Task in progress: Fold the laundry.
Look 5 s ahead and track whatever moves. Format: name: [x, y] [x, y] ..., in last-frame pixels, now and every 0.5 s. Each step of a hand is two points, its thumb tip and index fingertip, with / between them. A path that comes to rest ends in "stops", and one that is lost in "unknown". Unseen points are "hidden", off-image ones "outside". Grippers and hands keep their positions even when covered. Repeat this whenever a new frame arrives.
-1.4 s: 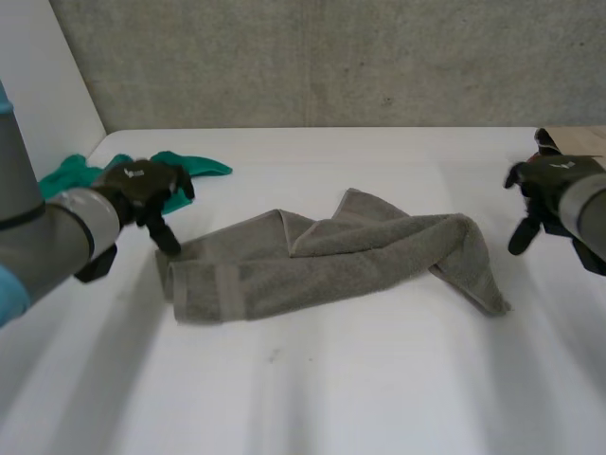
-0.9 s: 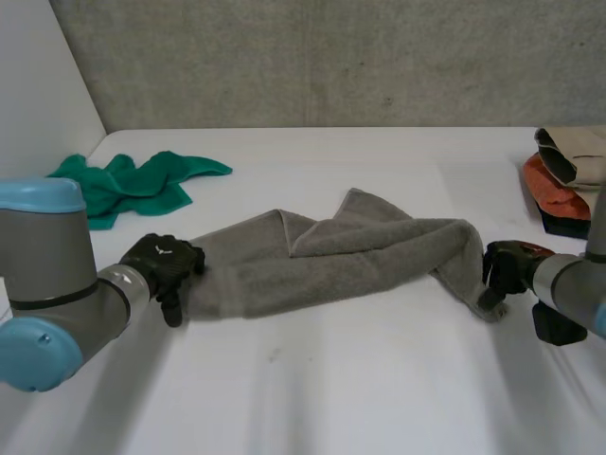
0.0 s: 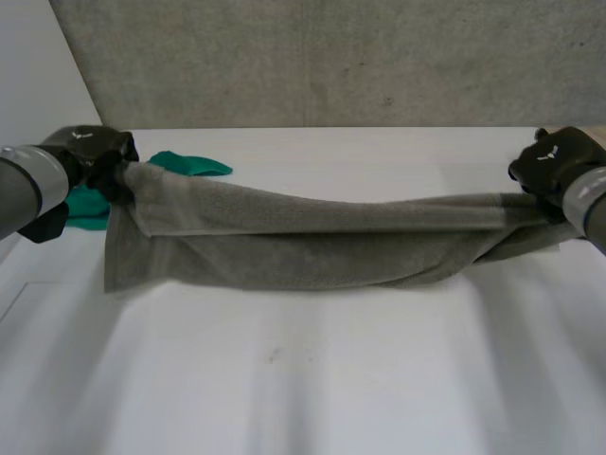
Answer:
grey towel: [320, 237] [309, 203] [307, 193] [315, 222] [321, 244] [326, 265] [330, 233] [323, 152] [322, 217] [327, 267] [322, 263]
left robot hand: [125, 197]/[134, 165] [134, 188]/[140, 161] [140, 211]/[150, 183] [141, 285]/[165, 242] [138, 303]/[167, 263] [134, 307]/[165, 275] [126, 227]/[151, 206] [134, 126]/[144, 114] [138, 251]/[149, 231] [124, 292]/[139, 270] [151, 251]/[167, 199]
right robot hand: [547, 214]/[526, 192] [506, 196]/[492, 178] [480, 205]/[468, 186] [476, 255]/[461, 231] [483, 276]/[467, 255] [494, 290]/[476, 274] [521, 217]/[506, 204] [519, 124]/[510, 107] [507, 255]/[488, 235] [523, 274]/[500, 254] [486, 221]/[463, 191]

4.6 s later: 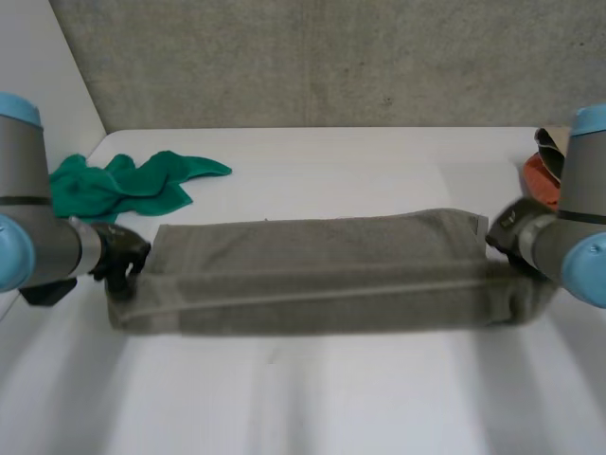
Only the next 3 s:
grey towel: [328, 275] [320, 260] [320, 256] [321, 252] [322, 254] [400, 265] [336, 266]
left robot hand: [121, 296]/[136, 273] [158, 240]/[174, 180] [161, 228]/[185, 168] [163, 203]/[181, 143] [179, 228]/[203, 159] [181, 234]/[207, 164] [162, 225]/[192, 146]
right robot hand: [526, 272]/[502, 252] [476, 209]/[454, 176] [478, 215]/[456, 150] [474, 224]/[466, 160] [489, 291]/[475, 234] [604, 252]/[589, 220] [301, 305]/[256, 275]

